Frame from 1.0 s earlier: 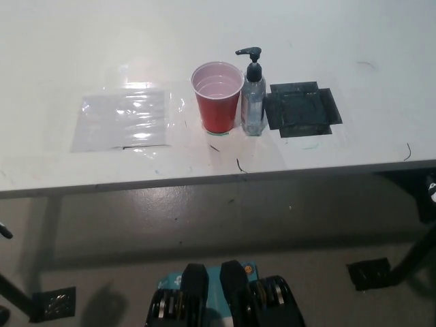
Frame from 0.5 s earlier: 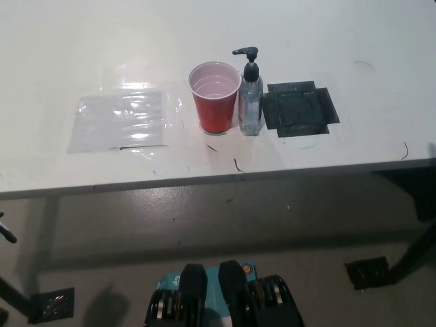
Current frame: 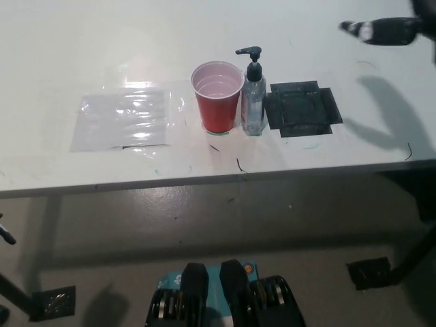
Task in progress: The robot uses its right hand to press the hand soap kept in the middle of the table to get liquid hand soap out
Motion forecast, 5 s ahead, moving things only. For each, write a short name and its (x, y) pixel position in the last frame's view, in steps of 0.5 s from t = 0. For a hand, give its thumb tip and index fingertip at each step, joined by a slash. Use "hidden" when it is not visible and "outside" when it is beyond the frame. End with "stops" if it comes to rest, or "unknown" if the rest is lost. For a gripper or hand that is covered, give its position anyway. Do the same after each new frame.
left robot hand: (1, 215)/(14, 243) (5, 217)/(18, 244) (5, 214)/(18, 241) (3, 208)/(15, 235) (0, 199)/(11, 226) (0, 192)/(9, 217) (0, 191)/(10, 215) (0, 183)/(7, 204) (0, 176)/(3, 196) (0, 183)/(2, 205) (0, 200)/(4, 226)
right robot hand: (340, 26)/(364, 0) (267, 51)/(261, 0) (239, 72)/(223, 0) (238, 99)/(216, 18) (242, 120)/(216, 47) (242, 125)/(211, 55) (240, 126)/(207, 58) (240, 124)/(206, 59) (239, 128)/(206, 61) (239, 115)/(208, 50) (243, 51)/(221, 0)

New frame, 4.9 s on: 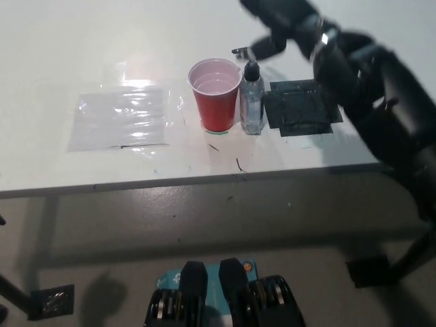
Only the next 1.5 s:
left robot hand: (0, 198)/(4, 223) (0, 209)/(4, 235) (0, 217)/(4, 244) (0, 219)/(4, 247)
right robot hand: (235, 56)/(208, 0) (277, 31)/(272, 0) (324, 53)/(337, 3) (358, 108)/(377, 7)

